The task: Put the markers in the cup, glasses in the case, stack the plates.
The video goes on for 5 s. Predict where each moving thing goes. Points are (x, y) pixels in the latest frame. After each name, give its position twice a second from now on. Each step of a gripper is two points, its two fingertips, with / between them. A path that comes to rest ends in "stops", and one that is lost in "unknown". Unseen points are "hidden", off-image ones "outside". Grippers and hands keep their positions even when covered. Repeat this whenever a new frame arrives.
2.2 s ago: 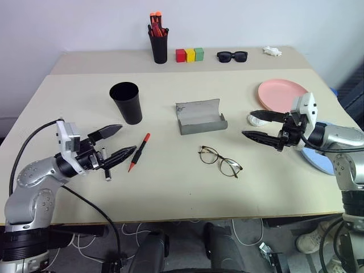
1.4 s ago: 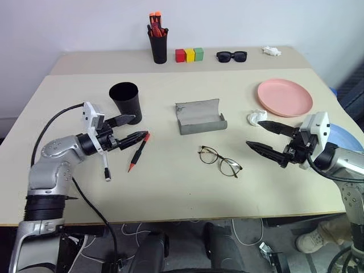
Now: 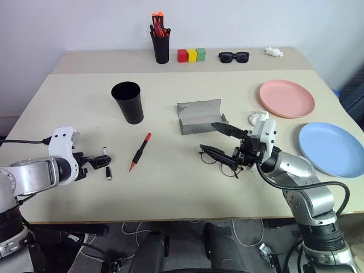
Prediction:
white marker with black cap: (106, 164) (106, 164) (106, 164) (108, 164) (86, 140) (91, 105) (104, 68) (111, 47) hidden hidden hidden
left gripper: (108, 158)/(111, 160) (115, 161)/(119, 164) (120, 164)/(125, 167) (112, 169)/(115, 171) (89, 150)/(91, 152) (95, 117)/(97, 119) (108, 82)/(111, 84) (118, 66)/(123, 68) (126, 87)/(139, 91) (135, 113)/(152, 119) (144, 155)/(153, 159)
right gripper: (210, 124)/(199, 146) (210, 124)/(199, 145) (210, 124)/(198, 145) (211, 122)/(199, 143) (212, 121)/(200, 142) (214, 121)/(203, 141) (216, 121)/(206, 140) stops

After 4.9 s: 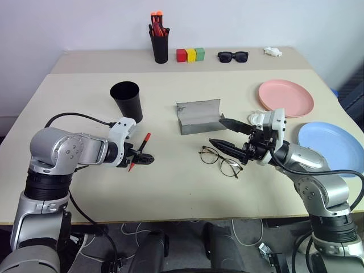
red and black marker: (139, 152) (144, 153) (141, 76) (115, 43) (123, 69) (127, 97) hidden (126, 98) stops
gray glasses case: (201, 117) (201, 117) (201, 117) (201, 117) (201, 117) (201, 117) (203, 117) (205, 118) (194, 119) (180, 129) (180, 132)
left gripper: (144, 155)/(155, 160) (144, 152)/(146, 155) (140, 84)/(143, 86) (116, 52)/(120, 53) (122, 63)/(132, 67) (126, 57)/(150, 67) (172, 86)/(188, 97) (207, 125)/(216, 135) (200, 127)/(202, 131) (181, 138)/(183, 144) (185, 132)/(185, 147)
right gripper: (218, 120)/(208, 139) (220, 120)/(209, 139) (220, 119)/(210, 138) (220, 118)/(210, 137) (221, 118)/(210, 137) (221, 117)/(209, 136) (230, 122)/(218, 141) (239, 126)/(227, 144) (239, 125)/(226, 143) (237, 123)/(225, 142) (236, 126)/(224, 145)

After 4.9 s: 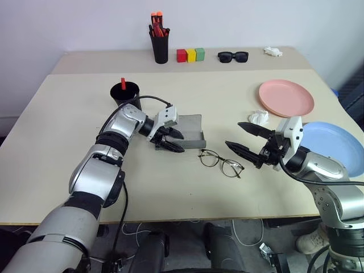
round thin-framed eyeglasses: (221, 163) (221, 163) (221, 163) (221, 163) (224, 162) (218, 153) (202, 136) (178, 132) (177, 135) stops
blue plate: (333, 149) (333, 149) (333, 149) (333, 149) (333, 149) (333, 149) (333, 149) (333, 149) (326, 144) (329, 146) (332, 148)
left gripper: (184, 138)/(185, 151) (186, 107)/(187, 130) (156, 123)/(158, 148) (149, 126)/(152, 152) (150, 122)/(154, 148) (151, 120)/(155, 147) (147, 119)/(154, 145) (140, 119)/(150, 143) (142, 121)/(152, 146) (140, 120)/(150, 142) (144, 111)/(155, 131)
right gripper: (237, 123)/(225, 142) (231, 139)/(220, 156) (221, 140)/(212, 158) (222, 151)/(218, 165) (223, 156)/(222, 160) (219, 146)/(218, 150) (204, 130)/(203, 133) (179, 129)/(179, 131) (180, 130)/(180, 133) (183, 120)/(177, 132) (189, 111)/(179, 128)

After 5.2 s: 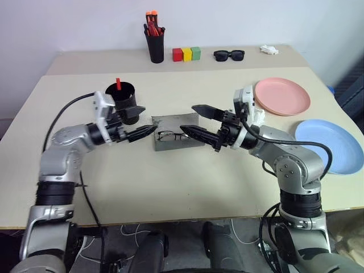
gray glasses case: (179, 132) (179, 132) (179, 132) (179, 132) (181, 133) (181, 133) (180, 134) (181, 136) (181, 140) (179, 144) (179, 144)
left gripper: (146, 108)/(158, 126) (168, 101)/(176, 109) (180, 101)/(183, 104) (183, 108)/(185, 111) (185, 113)/(188, 115) (186, 116)/(189, 118) (186, 119)/(188, 121) (183, 118)/(186, 121) (181, 121)/(183, 124) (177, 132)/(180, 134) (179, 126)/(182, 128)
right gripper: (191, 107)/(180, 126) (196, 111)/(183, 131) (197, 113)/(184, 133) (199, 113)/(185, 133) (200, 111)/(186, 132) (201, 110)/(187, 131) (202, 111)/(188, 131) (202, 111)/(187, 132) (201, 111)/(187, 132) (202, 110)/(187, 131) (206, 107)/(191, 127)

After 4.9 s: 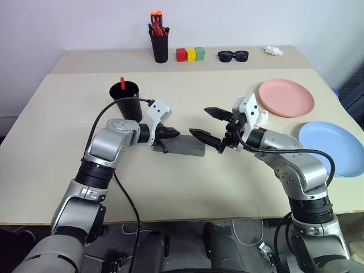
blue plate: (333, 149) (333, 149) (333, 149) (335, 142) (336, 111) (282, 78) (253, 92) (251, 92) (251, 92) (256, 90) (272, 81)
crumpled white tissue: (258, 118) (258, 118) (258, 118) (258, 118) (258, 118) (257, 118) (250, 118) stops
left gripper: (178, 131)/(181, 134) (184, 113)/(190, 123) (189, 100)/(198, 118) (187, 98)/(197, 118) (185, 94)/(196, 112) (180, 83)/(195, 100) (176, 83)/(192, 99) stops
right gripper: (204, 109)/(188, 130) (254, 117)/(239, 131) (302, 129)/(289, 136) (305, 134)/(302, 138) (308, 105)/(306, 109) (268, 85)/(263, 89) (270, 86)/(253, 94) (266, 78)/(244, 92) (241, 98)/(233, 108) (239, 104)/(236, 108) (249, 97)/(247, 100)

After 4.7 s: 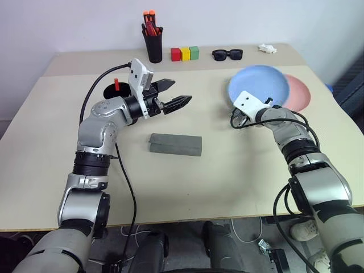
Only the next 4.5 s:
blue plate: (259, 88) (280, 77) (285, 84) (283, 92) stops
crumpled white tissue: (250, 118) (252, 119) (252, 119) (252, 119) (252, 119) hidden hidden (284, 102) stops
left gripper: (176, 81)/(192, 97) (176, 81)/(193, 97) (177, 80)/(194, 96) (177, 81)/(194, 96) (178, 81)/(195, 97) (178, 82)/(195, 97) (177, 80)/(194, 96) (173, 84)/(190, 99) (157, 101)/(170, 118) (148, 118)/(157, 140)
right gripper: (239, 104)/(237, 107) (256, 92)/(254, 96) (263, 90)/(260, 94) (269, 84)/(254, 92) (263, 98)/(245, 109) (272, 94)/(263, 101) (289, 82)/(280, 87) (285, 76)/(265, 82) (253, 97)/(241, 116) (231, 118)/(225, 146)

